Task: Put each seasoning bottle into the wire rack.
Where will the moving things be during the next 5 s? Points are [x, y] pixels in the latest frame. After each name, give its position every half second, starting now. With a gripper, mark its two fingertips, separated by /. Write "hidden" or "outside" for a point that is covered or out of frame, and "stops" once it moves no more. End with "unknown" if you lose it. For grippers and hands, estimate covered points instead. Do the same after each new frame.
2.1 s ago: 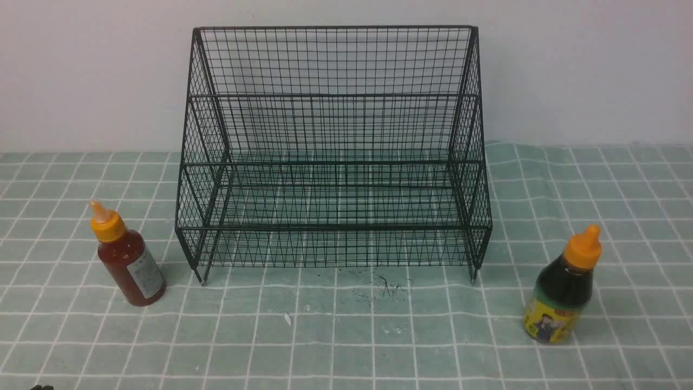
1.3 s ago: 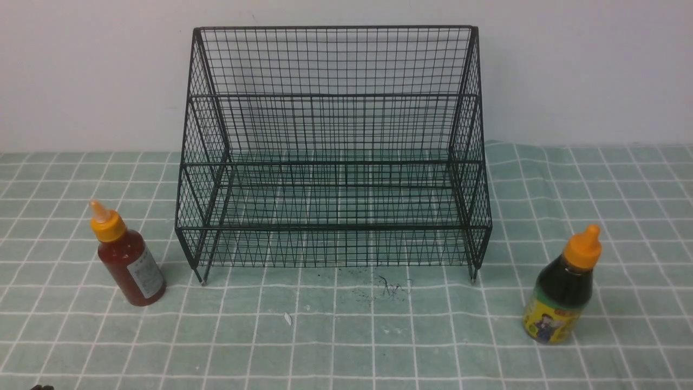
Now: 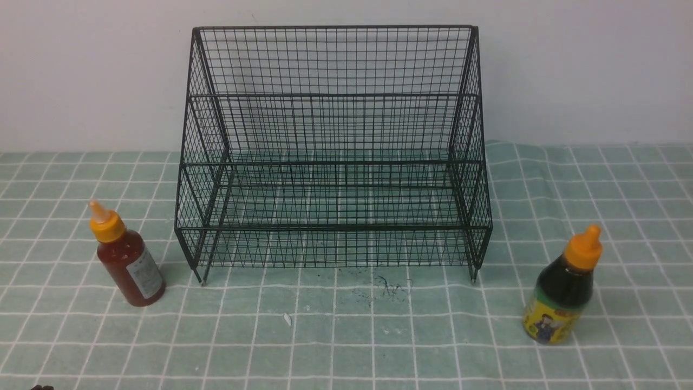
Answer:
dark sauce bottle with orange cap and yellow label: [562, 290] [562, 290] [557, 277] [509, 229] [441, 171] [433, 190] [434, 203] stops
robot's right gripper: outside [562, 222]/[617, 210] [560, 261]/[587, 254] [485, 130]/[513, 118] [426, 117]/[452, 106] [413, 162]/[436, 151] [412, 148]/[461, 126] outside outside outside outside

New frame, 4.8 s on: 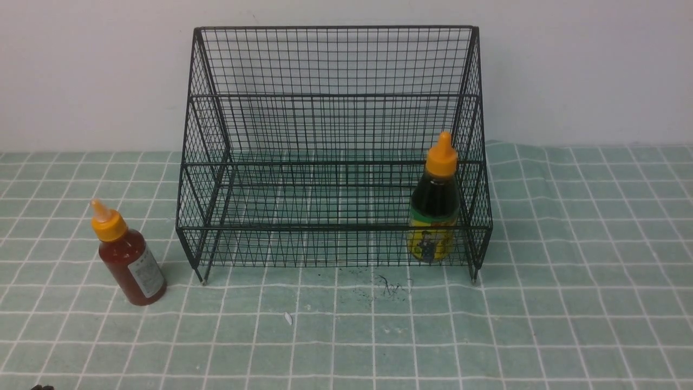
red sauce bottle with orange cap: [129, 258] [129, 258] [129, 258] [129, 258] [129, 258] [129, 258] [129, 258] [129, 258] [129, 258] [129, 258] [96, 234]
robot's left gripper: outside outside outside outside outside outside outside [56, 275]/[56, 275] [47, 185]/[73, 186] [75, 212]/[128, 214] [77, 214]/[105, 217]

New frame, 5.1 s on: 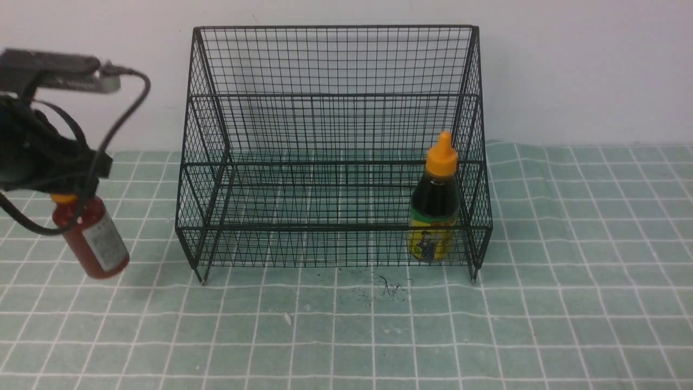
red sauce bottle with orange cap: [88, 227] [156, 148] [224, 162] [241, 203] [245, 211] stops
robot's left gripper: [58, 183]/[88, 186] [120, 89]/[150, 94] [209, 114]/[233, 120] [224, 170]/[247, 175] [202, 126]/[239, 135] outside [15, 259]/[15, 259] [51, 321]/[51, 321] [30, 384]/[30, 384] outside outside

